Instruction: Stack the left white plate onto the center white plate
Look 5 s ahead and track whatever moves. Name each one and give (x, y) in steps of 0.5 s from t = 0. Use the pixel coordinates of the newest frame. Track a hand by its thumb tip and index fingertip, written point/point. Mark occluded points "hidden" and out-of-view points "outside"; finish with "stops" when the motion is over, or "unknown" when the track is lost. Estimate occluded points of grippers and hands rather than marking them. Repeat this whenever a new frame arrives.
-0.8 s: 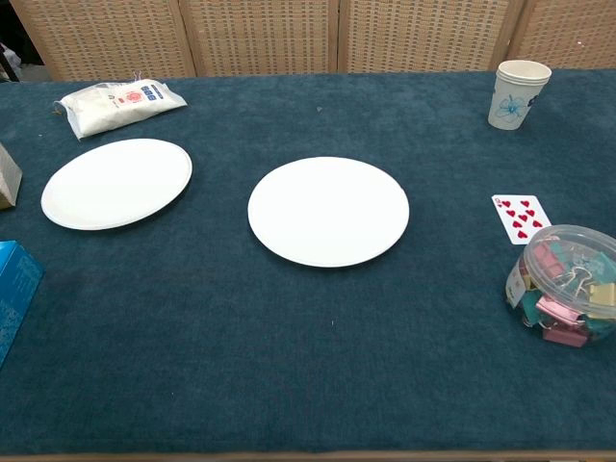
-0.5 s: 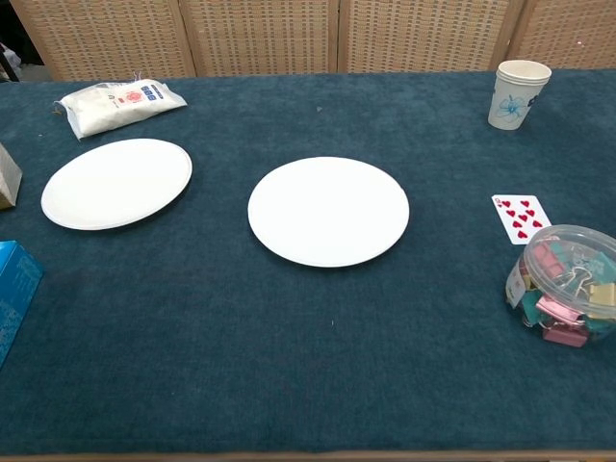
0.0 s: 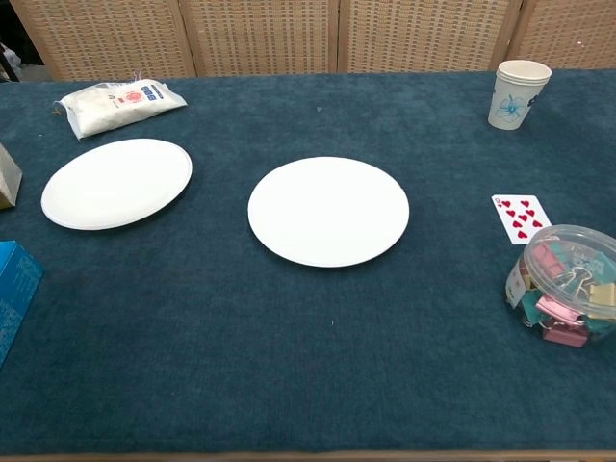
white plate: (116, 184) (116, 184) (116, 184) (117, 183) (117, 174) (151, 140) (206, 100) (305, 84) (345, 150) (324, 186) (301, 197)
white plate: (328, 212) (328, 212) (328, 212) (328, 212) (328, 212) (328, 212) (328, 212) (328, 212) (326, 209) (312, 208) (292, 212)
five-fingered robot hand: outside (0, 205)/(30, 119) (43, 228)/(77, 143) (64, 227)/(90, 190) (70, 203)/(83, 194) (115, 137)/(125, 129) (178, 68)/(190, 56) (276, 47)/(288, 33) (310, 125)/(323, 116) (266, 179)/(282, 180) (231, 202)/(258, 162)

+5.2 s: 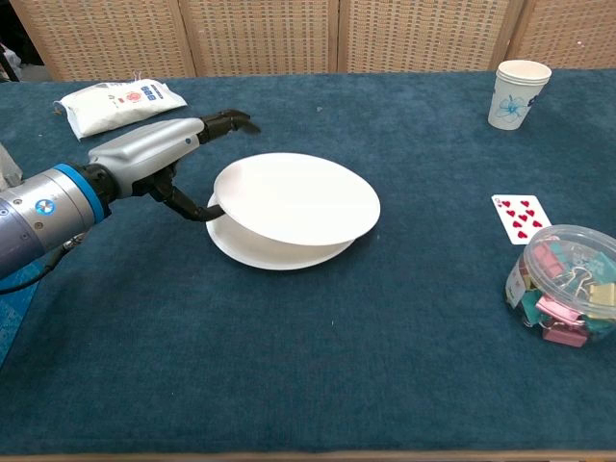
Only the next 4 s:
white plate: (297, 199) (296, 212) (296, 212) (296, 212) (296, 212) (284, 207) (275, 209) stops
five-fingered robot hand: (225, 208)/(259, 131) (189, 228)/(227, 121) (193, 267)/(257, 162) (216, 278)/(284, 183) (218, 296)/(285, 211) (208, 295)/(267, 219) (186, 274)/(251, 183) (150, 206)/(210, 97) outside

